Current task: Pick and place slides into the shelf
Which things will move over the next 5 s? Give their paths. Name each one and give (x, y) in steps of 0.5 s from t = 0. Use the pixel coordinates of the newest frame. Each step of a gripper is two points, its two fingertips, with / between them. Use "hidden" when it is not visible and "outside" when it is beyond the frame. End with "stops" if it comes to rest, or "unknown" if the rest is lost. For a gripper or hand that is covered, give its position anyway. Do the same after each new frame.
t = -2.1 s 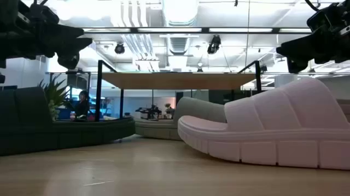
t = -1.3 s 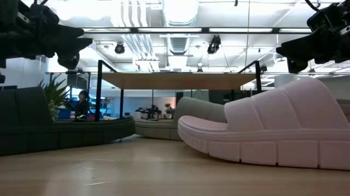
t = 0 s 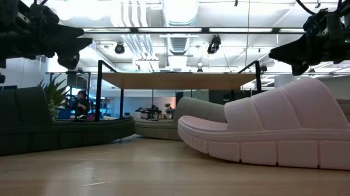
robot's right gripper: (270, 54)/(269, 56) (270, 53)/(269, 56) (270, 36)/(269, 42) outside outside outside outside outside outside outside outside

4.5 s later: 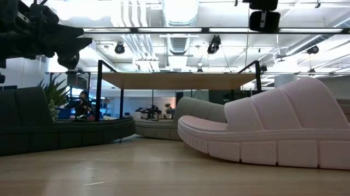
grey slide sandal: (343, 119) (343, 119) (343, 119) (343, 119) (343, 119) (343, 119) (340, 102) (335, 79) (338, 77) (322, 54) (276, 14)

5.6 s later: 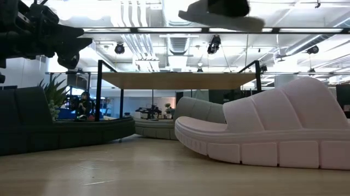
grey slide sandal: (220, 16) (206, 42) (208, 54) (211, 65) (214, 65) stops
robot's left gripper: (89, 44)/(83, 38) (90, 45)/(83, 38) (90, 44)/(83, 38) (90, 44)/(83, 38) (90, 44)/(83, 38) (90, 44)/(83, 38) (90, 44)/(83, 38) (90, 44)/(83, 38) (89, 44)/(83, 38) (90, 34)/(84, 25) (82, 2)/outside
robot's right gripper: (207, 3)/(207, 4) (200, 25)/(200, 30) (200, 38)/(201, 45) (197, 48)/(201, 59) (188, 55)/(199, 67) (170, 24)/(185, 40) outside/(189, 16) outside/(188, 14) outside outside outside

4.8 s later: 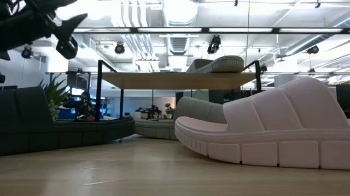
grey slide sandal: (192, 122) (192, 122) (192, 122) (192, 122) (192, 122) (192, 122) (192, 122) (192, 119) (185, 71) (171, 24) (143, 43)
robot's left gripper: (87, 16)/(80, 4) (82, 1)/outside (88, 7)/outside (118, 35)/(118, 18) (152, 76)/(158, 57) (172, 104)/(184, 81) (192, 104)/(203, 82) (197, 94)/(197, 93) (184, 42)/(184, 42) outside (142, 25)/(143, 23)

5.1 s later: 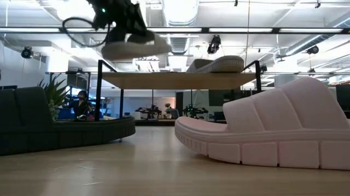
grey slide sandal: (138, 46) (146, 58) (145, 62) (146, 62) (144, 62) (142, 62) (140, 62) (139, 62) stops
robot's left gripper: (142, 32)/(143, 29) (147, 43)/(148, 39) (149, 47)/(150, 34) (152, 48)/(155, 36) (153, 47)/(155, 36) (149, 52)/(153, 43) (148, 55)/(153, 46) (148, 48)/(154, 39) (147, 21)/(154, 10) (123, 22)/(129, 7) (105, 22)/(106, 17)
robot's right gripper: outside outside outside outside/(315, 0) stops

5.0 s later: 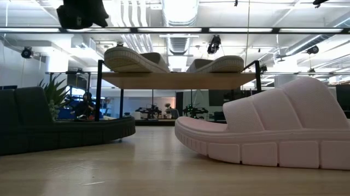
grey slide sandal: (137, 61) (137, 61) (137, 61) (145, 61) (153, 60) (161, 60) (161, 60) (161, 60) (161, 61) stops
robot's left gripper: (105, 22)/(106, 17) (115, 19)/(115, 19) (124, 49)/(124, 49) (123, 63)/(123, 64) (137, 67)/(138, 67) (132, 58)/(132, 58) (134, 27)/(134, 26) (140, 20)/(141, 19) (157, 55)/(157, 55) (175, 55)/(175, 55) (185, 13)/(185, 13)
robot's right gripper: outside/(315, 1) outside/(311, 3) outside/(296, 13) outside/(296, 13) outside/(296, 13) outside/(297, 12) (258, 20)/(270, 30) (255, 35)/(256, 35) (254, 36)/(254, 36) (254, 36)/(254, 36) (251, 37)/(251, 38)

